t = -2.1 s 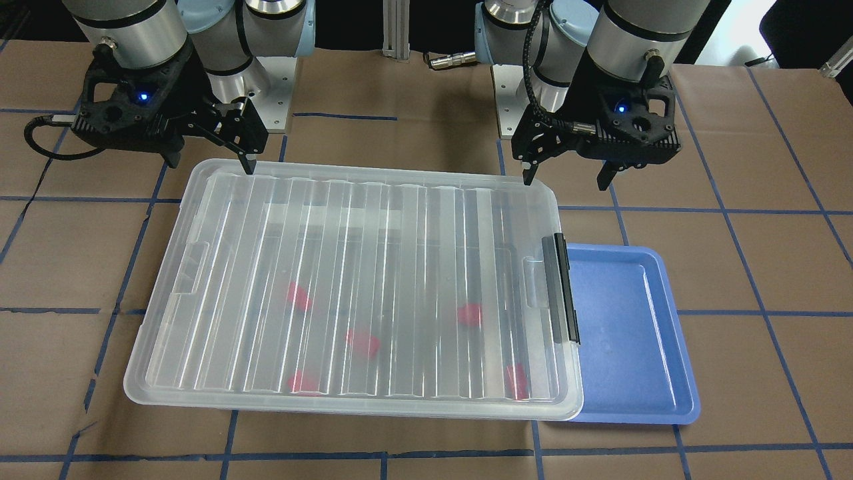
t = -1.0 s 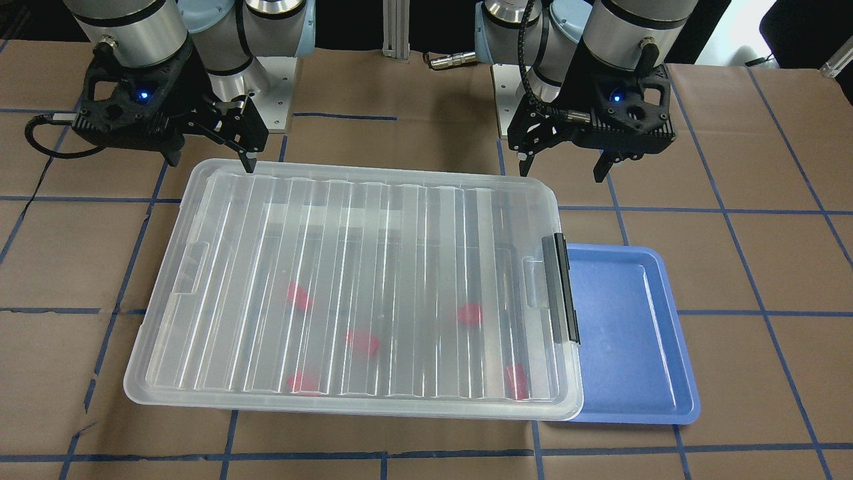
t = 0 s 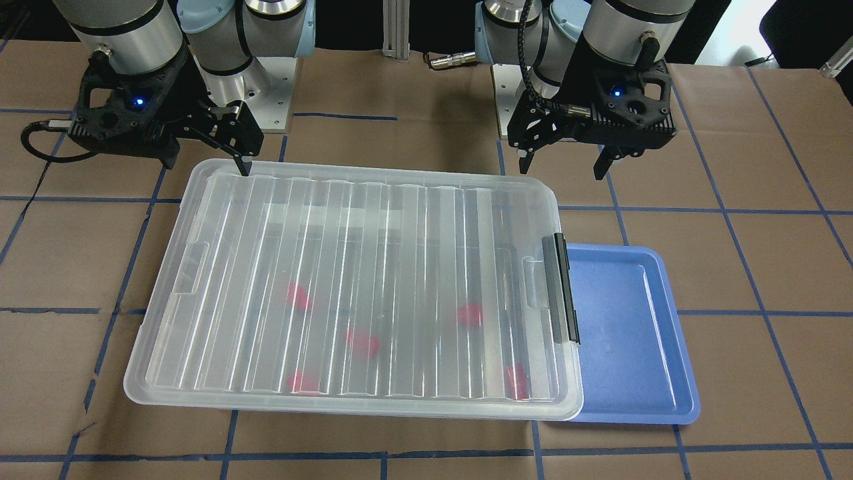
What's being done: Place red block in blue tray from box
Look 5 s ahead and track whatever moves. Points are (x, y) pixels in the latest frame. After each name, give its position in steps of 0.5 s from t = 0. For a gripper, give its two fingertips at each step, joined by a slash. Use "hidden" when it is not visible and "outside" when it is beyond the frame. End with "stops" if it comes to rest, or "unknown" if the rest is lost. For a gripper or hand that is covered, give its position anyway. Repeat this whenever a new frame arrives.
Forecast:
clear ribbed plastic lid: (363, 288) (363, 288) (363, 288) (363, 288) (360, 288) (347, 288) (331, 288) (304, 286) (285, 284) (267, 283) (250, 281)
robot's right gripper: (245, 170)/(176, 163) (206, 180)/(138, 174) (180, 202)/(116, 198) (182, 224)/(122, 220) (189, 234)/(132, 230) (182, 240)/(128, 234) (157, 245)/(100, 241) (131, 243)/(74, 240) (115, 240)/(56, 237) (95, 236)/(32, 236) (77, 236)/(11, 237)

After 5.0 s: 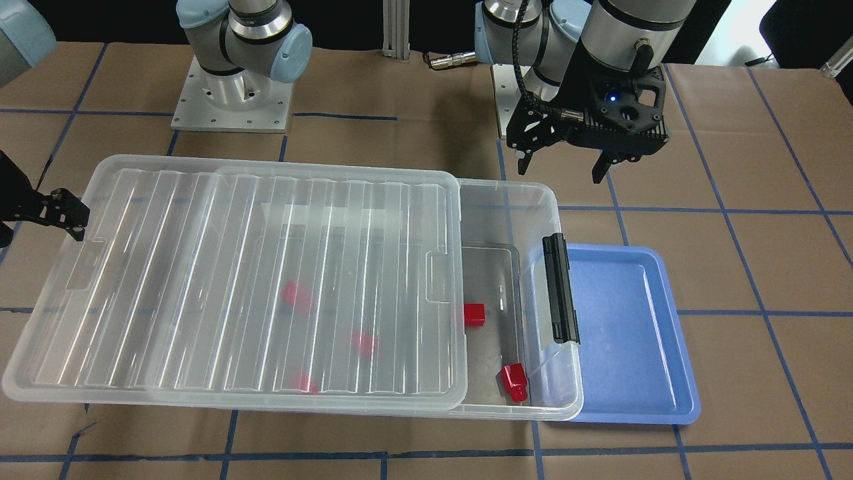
clear ribbed plastic lid: (251, 281) (227, 279) (204, 276) stops
red block: (468, 315) (468, 315) (468, 315) (468, 315) (468, 315) (468, 315) (468, 315) (468, 315) (468, 315) (476, 293) (486, 265)
robot's left gripper: (591, 179)/(523, 170) (586, 189)/(520, 168) (577, 202)/(521, 165) (556, 224)/(529, 171) (520, 246)/(515, 192) (497, 283)/(497, 232) (472, 309)/(475, 261) (462, 323)/(467, 277) (460, 326)/(464, 287) (461, 317)/(463, 298) (472, 284)/(473, 266)
robot's right gripper: (78, 236)/(12, 237) (54, 233)/outside (35, 228)/outside (18, 224)/outside (21, 205)/outside (108, 184)/(36, 176) (202, 174)/(132, 166) (254, 164)/(185, 156) (257, 168)/(189, 161) (250, 169)/(182, 163) (250, 169)/(182, 163)

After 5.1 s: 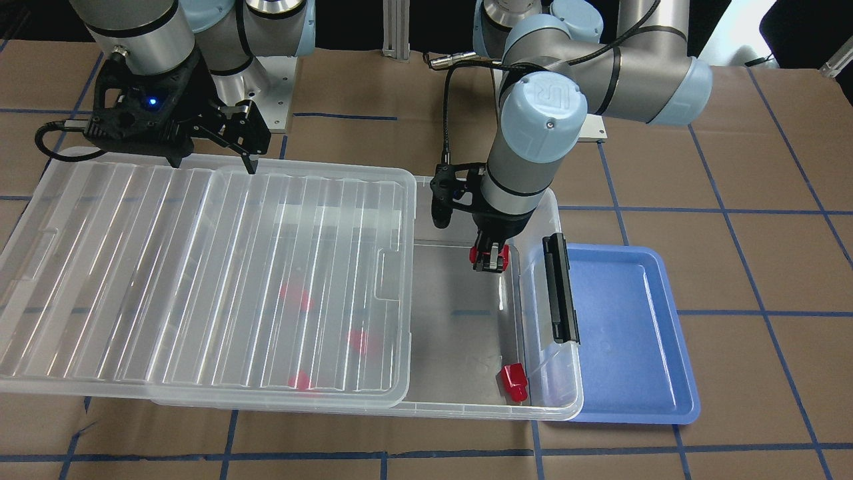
red block: (489, 256) (554, 242) (611, 251) (610, 275) (608, 299) (606, 311) stops
robot's left gripper: (480, 268)/(480, 250) (544, 249)/(542, 230) (615, 260)/(614, 242) (622, 291)/(622, 273) (606, 310)/(606, 292) (603, 319)/(604, 291) (618, 312)/(615, 266) (629, 253)/(612, 202) (611, 210)/(570, 160) (601, 167)/(540, 136) (607, 156)/(540, 143)
robot's right gripper: (250, 169)/(182, 163) (250, 169)/(181, 163) (250, 169)/(181, 163) (248, 171)/(180, 164) (234, 176)/(164, 170) (151, 186)/(78, 183) (53, 191)/outside outside outside outside (0, 224)/outside

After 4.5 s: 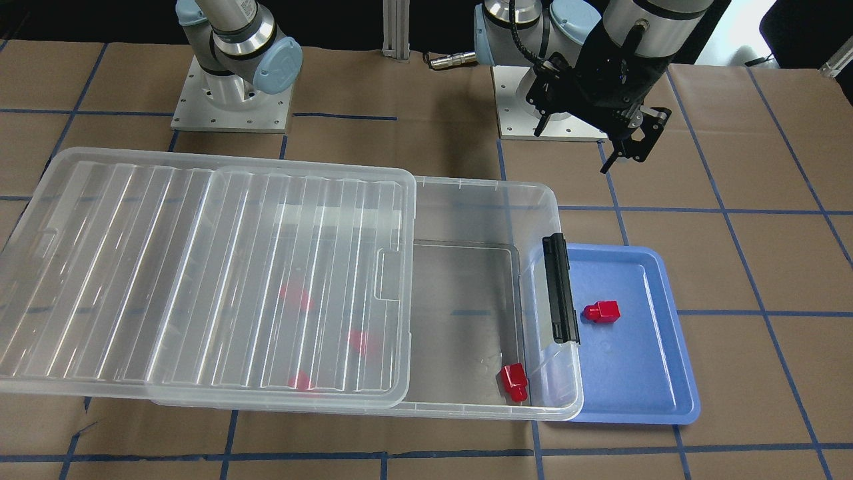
clear ribbed plastic lid: (199, 276) (199, 276) (199, 276) (212, 277) (229, 279) (259, 282) (287, 283) (313, 285) (337, 286) (360, 287) (360, 287)
robot's left gripper: (601, 170)/(541, 137) (607, 156)/(540, 143) (609, 152)/(541, 144) stops
robot's right gripper: outside outside (11, 222)/outside (23, 225)/outside (50, 231)/outside (74, 234)/(17, 230) (99, 237)/(44, 234) (122, 240)/(66, 237) (146, 243)/(90, 241) (161, 243)/(105, 243) (146, 233)/(86, 233)

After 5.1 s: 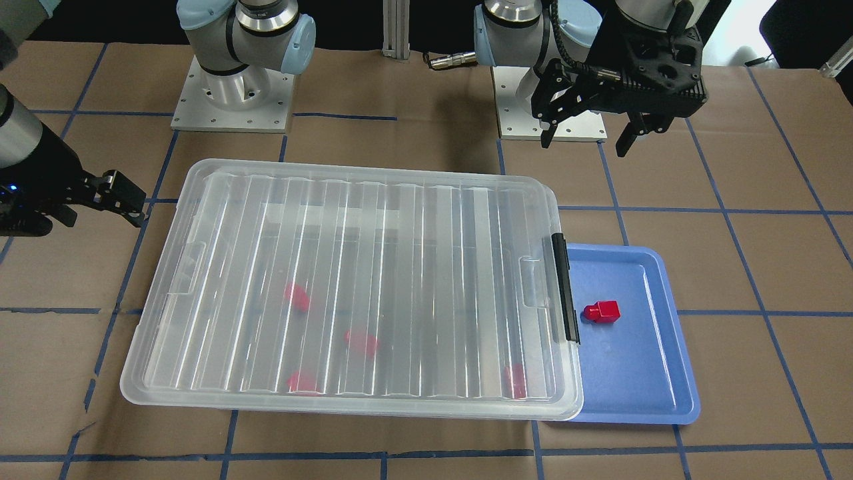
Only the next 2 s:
robot's right gripper: (141, 223)/(79, 222) (179, 185)/(111, 181) (245, 166)/(178, 158) (251, 160)/(184, 152) (246, 159)/(178, 151)

